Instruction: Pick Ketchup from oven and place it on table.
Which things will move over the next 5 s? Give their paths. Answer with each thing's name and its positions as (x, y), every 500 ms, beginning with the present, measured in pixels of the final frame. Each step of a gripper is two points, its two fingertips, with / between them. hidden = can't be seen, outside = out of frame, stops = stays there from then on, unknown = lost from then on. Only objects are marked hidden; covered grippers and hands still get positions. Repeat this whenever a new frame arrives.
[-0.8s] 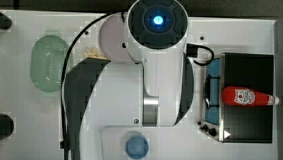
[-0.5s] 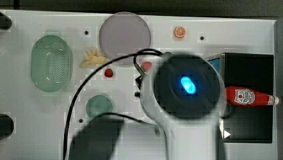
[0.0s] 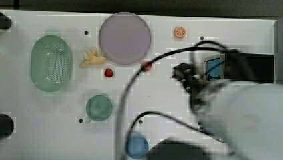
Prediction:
gripper: (205, 109)/(189, 77) (257, 116)/(254, 88) (265, 109)/(266, 84) (246, 108)/(248, 86) (250, 106)/(251, 91) (255, 103)/(252, 84) (156, 65)/(142, 47) (155, 76)/(143, 61) (158, 95)/(149, 84) (153, 98)/(143, 86) (152, 70)/(138, 53)

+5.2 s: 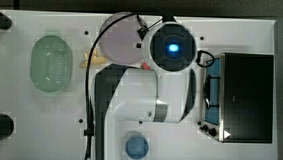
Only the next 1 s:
gripper: (162, 61)/(147, 38) (166, 69)/(149, 45) (163, 75)/(145, 50)

